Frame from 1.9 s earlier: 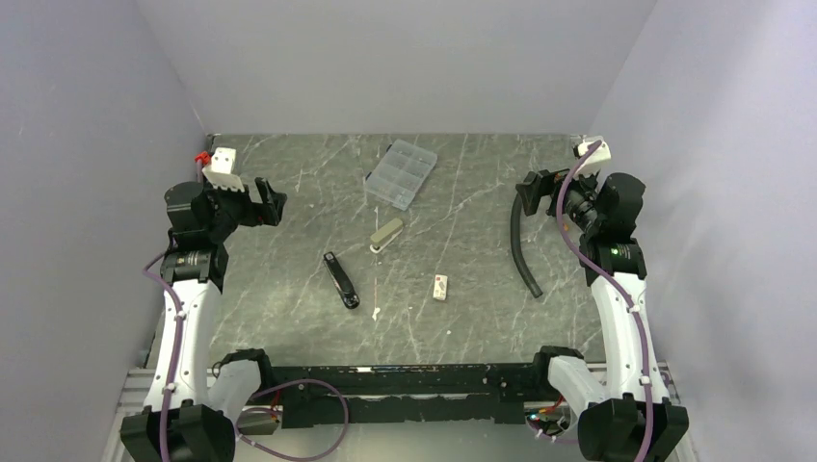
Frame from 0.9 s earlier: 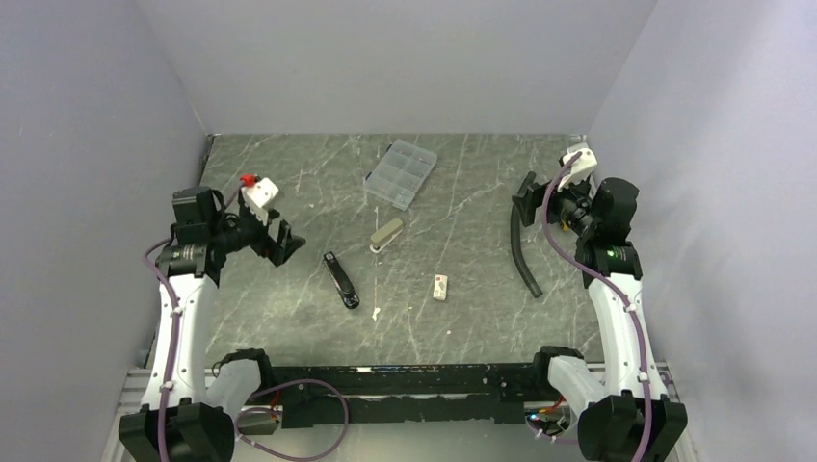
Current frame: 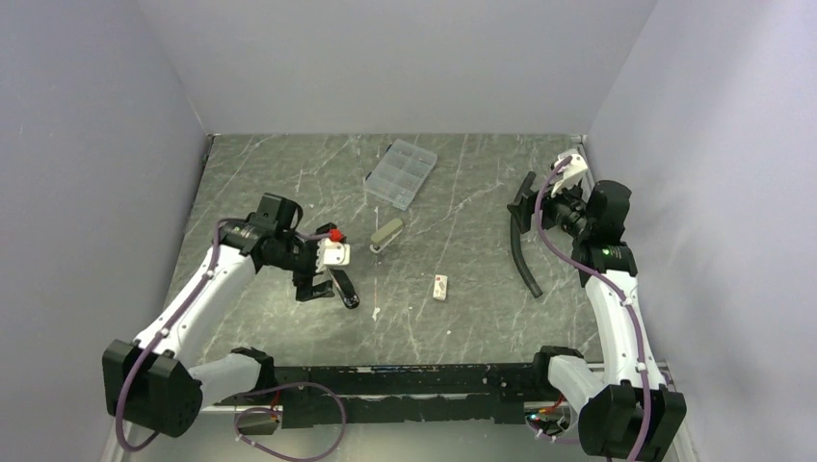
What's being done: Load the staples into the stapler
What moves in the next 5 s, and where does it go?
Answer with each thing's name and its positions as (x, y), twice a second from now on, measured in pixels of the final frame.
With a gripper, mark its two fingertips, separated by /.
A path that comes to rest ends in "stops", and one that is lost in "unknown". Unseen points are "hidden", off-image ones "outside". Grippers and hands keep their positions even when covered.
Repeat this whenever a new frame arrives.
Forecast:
black stapler: (341, 280) (337, 288) (337, 291) (350, 288) (371, 288) (372, 287) (368, 286) (369, 285) (370, 284) (371, 278) (371, 269)
robot's left gripper: (337, 257)/(334, 295) (355, 273)/(336, 303) (353, 284)/(342, 298) (371, 280)/(369, 291) (394, 271)/(395, 281) (384, 267)/(386, 278) (382, 267)/(384, 278) (382, 267)/(384, 278) (380, 262)/(383, 273) (374, 256)/(376, 267) (364, 250)/(366, 261)
robot's right gripper: (509, 204)/(542, 188) (509, 206)/(541, 190) (507, 208)/(539, 191) (500, 210)/(531, 193) (456, 228)/(481, 214) (412, 264)/(427, 250) (392, 277)/(403, 263) (390, 275)/(400, 263) (393, 276)/(403, 264) (397, 273)/(407, 262) (404, 263)/(415, 252)

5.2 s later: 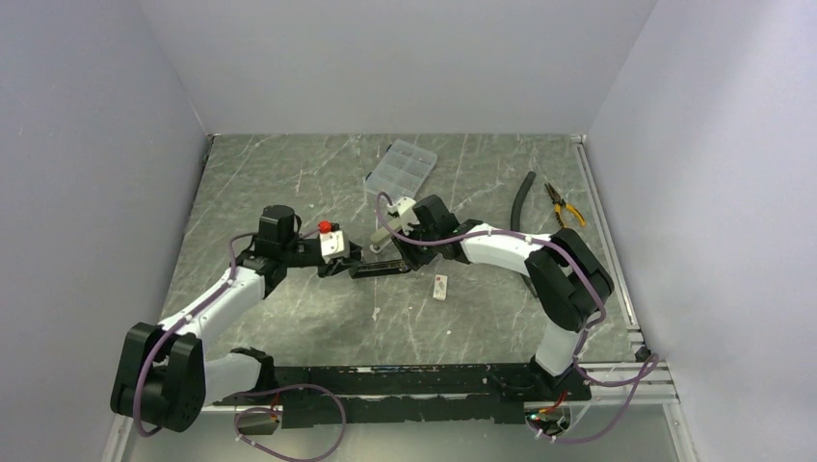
black stapler: (371, 265) (365, 260) (361, 258) (361, 259) (360, 260) (349, 263) (341, 265) stops
robot's left gripper: (360, 250)/(362, 261) (340, 249)/(342, 260) (330, 249)/(332, 265) (321, 258)/(324, 280) (310, 254)/(316, 279) (305, 219)/(316, 249) (318, 207)/(333, 236) (356, 222)/(369, 247) (365, 231)/(380, 249) (375, 237)/(381, 247) (385, 240)/(388, 249)
robot's right gripper: (406, 262)/(416, 251) (409, 255)/(417, 246) (411, 251)/(419, 242) (408, 251)/(416, 242) (407, 252)/(415, 243) (395, 262)/(405, 254) (382, 274)/(399, 259) (415, 240)/(435, 226) (442, 237)/(463, 221) (444, 235)/(464, 219) (440, 244)/(453, 222)

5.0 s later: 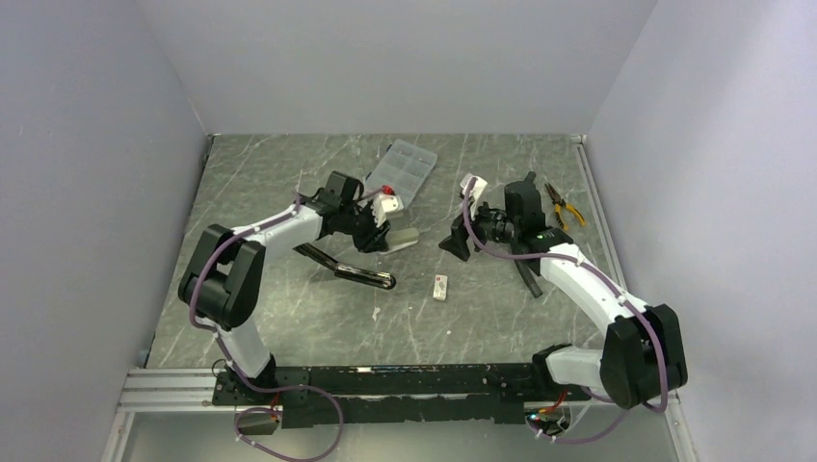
olive and white stapler: (398, 240) (416, 240) (420, 250) (420, 253) (423, 254) (437, 244) (437, 242) (438, 240) stops
robot's left gripper: (386, 240)/(388, 248) (400, 238)/(400, 248) (407, 249)/(406, 259) (409, 250)/(409, 259) (412, 244)/(410, 263) (410, 237)/(409, 264) (420, 234)/(419, 248) (421, 242)/(421, 250) stops
robot's right gripper: (439, 244)/(453, 222) (435, 251)/(441, 226) (422, 256)/(424, 236) (418, 260)/(419, 245) (419, 260)/(421, 251) (430, 244)/(432, 235) (430, 242)/(432, 234) (430, 239)/(432, 231) (431, 238)/(434, 230) (440, 232)/(442, 224) (447, 230)/(450, 221)

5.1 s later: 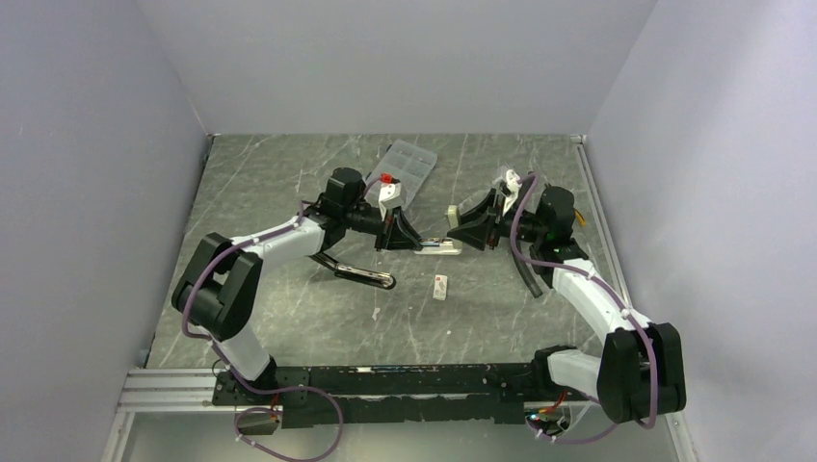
olive and white stapler: (442, 236) (442, 237) (442, 235) (430, 232) (425, 232) (430, 237) stops
robot's left gripper: (420, 244)/(420, 245) (416, 241)/(416, 242) (412, 236)/(412, 237) (405, 232)/(405, 234) (400, 232)/(400, 234) (411, 243)/(411, 245) (413, 245)/(414, 246) (415, 246)/(416, 247) (415, 248)/(416, 250) (414, 244)/(419, 259) (407, 227)/(416, 254)
robot's right gripper: (449, 230)/(451, 222) (453, 234)/(456, 226) (458, 237)/(461, 228) (461, 234)/(468, 220) (460, 226)/(475, 210) (450, 220)/(471, 207) (454, 225)/(474, 215) (460, 226)/(479, 217) (456, 225)/(475, 215) (456, 223)/(474, 207) (466, 255)/(481, 233)

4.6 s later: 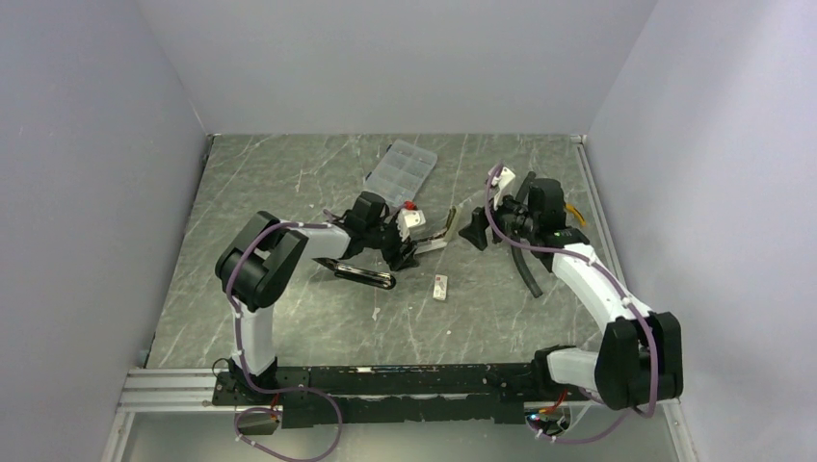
robot's left gripper: (411, 243)/(418, 264) (407, 223)/(416, 250) (395, 227)/(405, 253) (346, 208)/(363, 230) (335, 209)/(354, 231) (333, 209)/(352, 230) (328, 208)/(348, 229) (320, 206)/(341, 226) (313, 193)/(337, 209) (351, 213)/(365, 224) (413, 253)/(419, 255)
robot's right gripper: (460, 231)/(478, 214) (466, 259)/(480, 237) (452, 273)/(462, 250) (443, 289)/(445, 262) (444, 299)/(442, 275) (449, 310)/(446, 287) (449, 307)/(447, 279) (438, 306)/(435, 280) (434, 306)/(432, 291) (433, 287)/(434, 276) (448, 273)/(450, 263)

